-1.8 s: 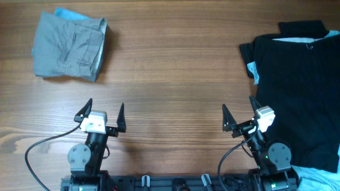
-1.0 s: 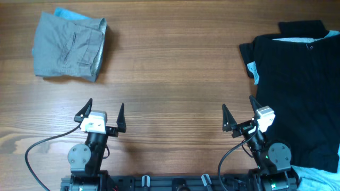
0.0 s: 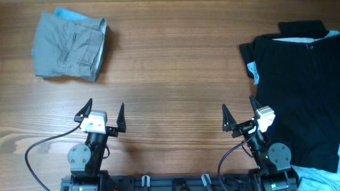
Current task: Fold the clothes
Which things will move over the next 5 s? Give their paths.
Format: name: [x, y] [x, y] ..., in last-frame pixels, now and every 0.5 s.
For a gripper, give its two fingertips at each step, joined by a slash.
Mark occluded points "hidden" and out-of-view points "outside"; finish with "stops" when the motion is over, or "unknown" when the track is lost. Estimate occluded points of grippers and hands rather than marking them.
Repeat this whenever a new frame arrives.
robot's left gripper: [93, 99]/[122, 104] [93, 99]/[122, 104] [93, 99]/[122, 104] [93, 99]/[122, 104] [93, 99]/[122, 103] [94, 95]/[124, 102] [80, 83]/[112, 84] [103, 72]/[129, 72] [107, 72]/[132, 73] stops
robot's right gripper: [224, 105]/[250, 97] [224, 105]/[250, 97] [224, 105]/[250, 97] [224, 105]/[250, 97] [224, 105]/[250, 97] [224, 107]/[248, 96] [218, 86]/[243, 84] [220, 61]/[242, 64] [275, 57]/[290, 68] [257, 61]/[274, 67] [255, 69]/[267, 73]

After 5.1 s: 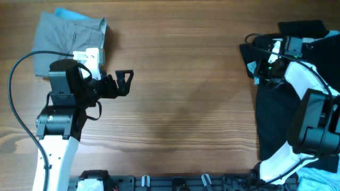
black shorts: [302, 101] [303, 100] [296, 96] [278, 85] [256, 80] [225, 92] [223, 92] [222, 93] [179, 98] [169, 99] [168, 99]
robot's left gripper: [107, 72]/[132, 73] [107, 71]/[132, 72] [107, 71]/[132, 72] [107, 70]/[132, 71] [89, 67]/[118, 66] [99, 66]/[127, 66] [140, 71]/[158, 73] [144, 86]/[144, 86] [91, 102]/[91, 101] [119, 71]/[119, 71] [147, 74]/[147, 74]
robot's right gripper: [256, 72]/[266, 76] [270, 73]/[270, 73] [270, 71]/[270, 71] [291, 43]/[292, 43] [175, 64]/[181, 62] [203, 45]/[225, 45] [234, 54]/[255, 60] [234, 56]/[255, 62] [235, 57]/[256, 63] [233, 62]/[253, 68] [233, 66]/[254, 71]

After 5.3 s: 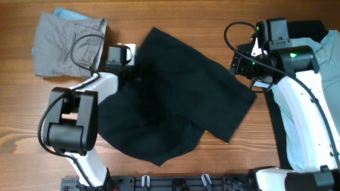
black shorts: [167, 98] [153, 91] [142, 86] [144, 84] [149, 81] [149, 81] [149, 81] [157, 82] [165, 84] [170, 85] [170, 85]
robot's left gripper: [136, 69]/[136, 69] [103, 67]/[104, 67] [98, 59]/[108, 55] [99, 69]/[108, 65] [98, 71]/[110, 67] [99, 88]/[110, 84] [96, 93]/[108, 89] [96, 93]/[108, 89] [94, 92]/[110, 87] [99, 87]/[111, 83] [116, 78]/[124, 76]
robot's right gripper: [232, 67]/[253, 73] [220, 65]/[238, 71] [210, 59]/[223, 62] [226, 34]/[232, 35] [217, 56]/[235, 63] [198, 107]/[211, 108] [184, 119]/[197, 120] [205, 123]/[205, 123] [228, 106]/[255, 110] [218, 101]/[242, 105] [216, 100]/[239, 104]

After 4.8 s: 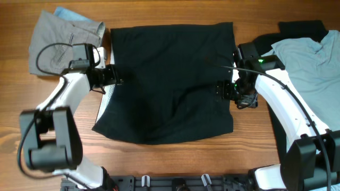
black shorts: [170, 85] [170, 85] [170, 84] [168, 84] [166, 84] [166, 84] [172, 82] [172, 82] [172, 81] stops
robot's left gripper: [110, 78]/[121, 75] [123, 79]/[123, 79] [117, 68]/[117, 68] [103, 71]/[103, 71] [110, 74]/[111, 73] [118, 79]/[118, 79] [120, 80]/[122, 79] [119, 82]/[123, 81] [120, 82]/[123, 81] [120, 81]/[124, 80] [121, 87]/[127, 86]
robot's right gripper: [216, 100]/[239, 104] [215, 96]/[238, 100] [217, 106]/[233, 109] [215, 106]/[235, 111] [221, 115]/[235, 120] [213, 123]/[214, 123] [220, 97]/[244, 103] [229, 122]/[246, 129] [220, 106]/[221, 106] [219, 91]/[231, 97] [225, 107]/[237, 112]

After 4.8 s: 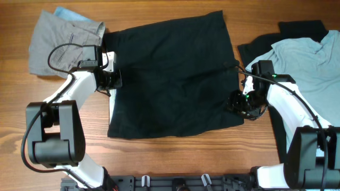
robot's left gripper: [119, 82]/[125, 81] [117, 88]/[127, 86] [113, 81]/[128, 79] [123, 79]/[124, 79] [121, 72]/[121, 72] [93, 68]/[93, 68] [101, 74]/[111, 70] [108, 82]/[119, 79] [110, 92]/[120, 88] [112, 123]/[123, 116] [113, 140]/[124, 129]
robot's right gripper: [225, 108]/[238, 114] [226, 103]/[240, 109] [226, 102]/[241, 108] [226, 102]/[241, 108] [226, 102]/[241, 109] [226, 103]/[241, 109] [231, 109]/[249, 117] [221, 127]/[232, 136] [231, 119]/[231, 119] [233, 114]/[233, 114] [233, 114]/[234, 114]

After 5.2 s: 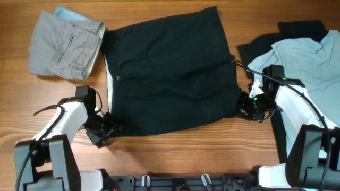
black shorts: [171, 75] [172, 73] [177, 75] [183, 84] [180, 85] [175, 84] [175, 84] [174, 84] [186, 91] stops
robot's left gripper: [111, 144]/[123, 132] [115, 135]/[116, 134] [100, 112]/[101, 112] [94, 108]/[94, 108] [104, 105]/[104, 105] [88, 107]/[106, 95] [107, 99]/[114, 95] [132, 109]/[133, 109] [117, 116]/[120, 115] [111, 83]/[119, 80] [125, 89]/[125, 89]
robot's right gripper: [233, 114]/[234, 114] [237, 117]/[237, 117] [253, 101]/[253, 101] [266, 71]/[266, 71] [241, 48]/[241, 48] [229, 46]/[246, 55] [240, 76]/[258, 86] [234, 84]/[234, 84] [248, 89]/[265, 98] [241, 67]/[254, 72] [232, 56]/[243, 60]

